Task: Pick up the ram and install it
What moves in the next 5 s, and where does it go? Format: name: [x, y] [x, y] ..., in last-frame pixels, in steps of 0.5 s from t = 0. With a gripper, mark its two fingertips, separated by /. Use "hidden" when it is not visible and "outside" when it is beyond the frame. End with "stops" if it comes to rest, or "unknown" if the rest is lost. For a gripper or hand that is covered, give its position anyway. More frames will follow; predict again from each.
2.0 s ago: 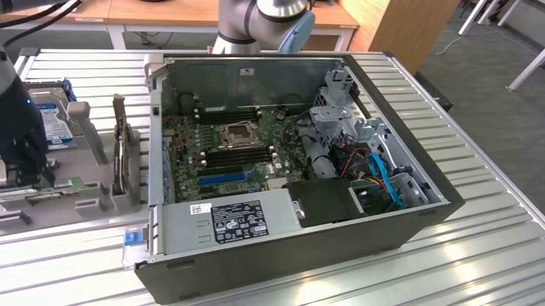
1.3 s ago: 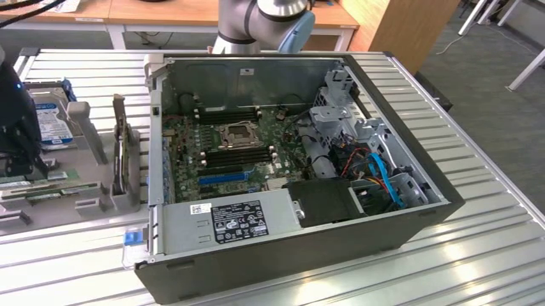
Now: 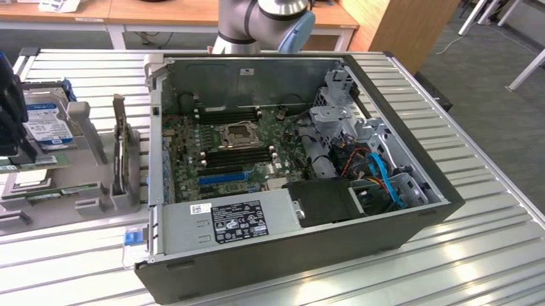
green RAM stick: [17, 164] [13, 158] [9, 152] [5, 146] [4, 140] [2, 134] [0, 128] [3, 127] [7, 127] [11, 127] [15, 127]
gripper: [28, 158]/[28, 159] [24, 152]/[23, 153] [19, 146]/[19, 147] [15, 140]/[14, 141] [10, 133]/[9, 135] [5, 127]/[5, 128] [1, 122]/[1, 123] [1, 121]/[0, 122] [2, 121]/[1, 122] [12, 121]/[11, 122] [26, 120]/[25, 121]

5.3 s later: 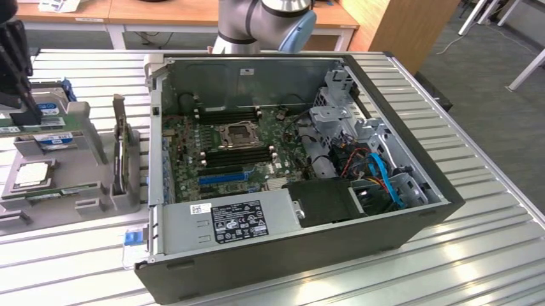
green RAM stick: [17, 127] [27, 126] [37, 125] [50, 124] [65, 123] [78, 122] [95, 121] [112, 120] [129, 119] [146, 118] [161, 117]
gripper: [35, 119]/[34, 120] [48, 119]/[48, 120] [62, 118]/[62, 119] [76, 117]/[76, 118] [90, 116]/[90, 117] [105, 116]/[105, 117] [120, 115]/[120, 116] [135, 114]/[135, 115] [151, 113]/[151, 114] [167, 112]/[167, 113] [183, 111]/[183, 112]

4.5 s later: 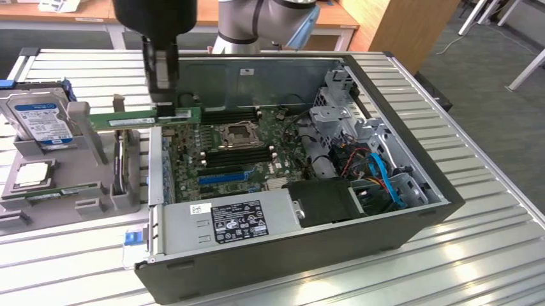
green RAM stick: [146, 118] [161, 117] [177, 116] [193, 115] [207, 114] [222, 114] [234, 113] [244, 113] [252, 112] stops
gripper: [167, 112]/[167, 113] [183, 111]/[183, 112] [198, 110]/[198, 111] [213, 110]/[213, 110] [227, 109]/[227, 110] [240, 108]/[240, 109] [251, 107]/[252, 108] [263, 107]/[263, 108] [268, 107]/[269, 107] [268, 106]/[269, 107] [267, 103]/[267, 103]

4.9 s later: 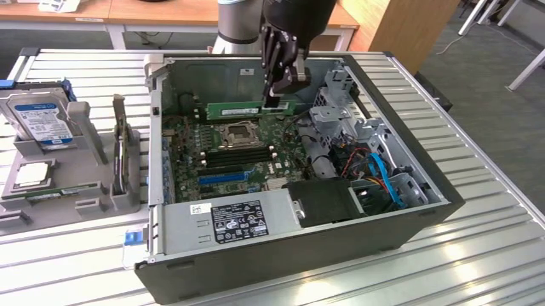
green RAM stick: [251, 110] [249, 103] [247, 97] [244, 90] [243, 86] [243, 86] [243, 89] [242, 93] [242, 97] [241, 101] [241, 105]
gripper: [267, 103]/[267, 104] [265, 98]/[265, 99] [262, 91]/[262, 92] [259, 84]/[259, 85] [258, 81]/[258, 81] [258, 81]/[258, 81] [257, 84]/[258, 84] [257, 88]/[257, 89] [256, 92]/[256, 93] [256, 97]/[256, 97] [255, 101]/[255, 101]

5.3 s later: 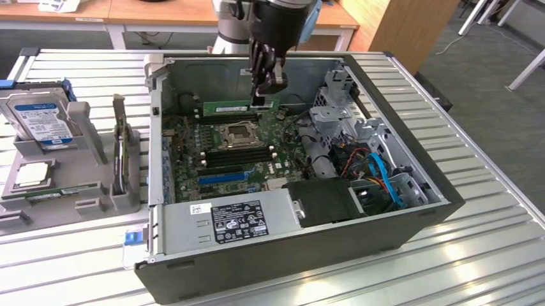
green RAM stick: [240, 108] [240, 111] [239, 114] [239, 116] [238, 119] [238, 119] [238, 119] [238, 120] [238, 122] stops
gripper: [255, 103]/[255, 104] [254, 107]/[254, 108] [254, 110]/[254, 110] [254, 112]/[254, 113] [253, 115]/[253, 115] [253, 115]/[253, 115] [253, 115]/[253, 115] [253, 115]/[253, 116] [253, 118]/[253, 118] [252, 120]/[253, 121] [252, 122]/[252, 123]

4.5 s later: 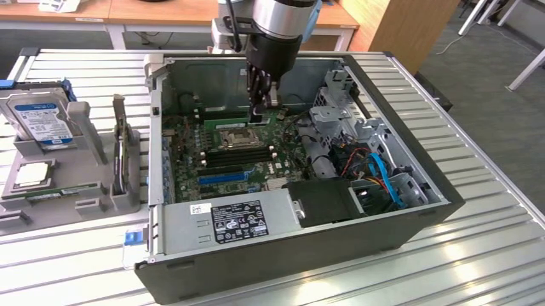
green RAM stick: [238, 124] [238, 126] [238, 128] [238, 131] [237, 133] [237, 136] [237, 138] stops
gripper: [252, 120]/[253, 121] [252, 122]/[252, 123] [252, 125]/[252, 125] [252, 127]/[252, 127] [251, 129]/[251, 130] [251, 132]/[251, 132] [251, 134]/[251, 134] stops

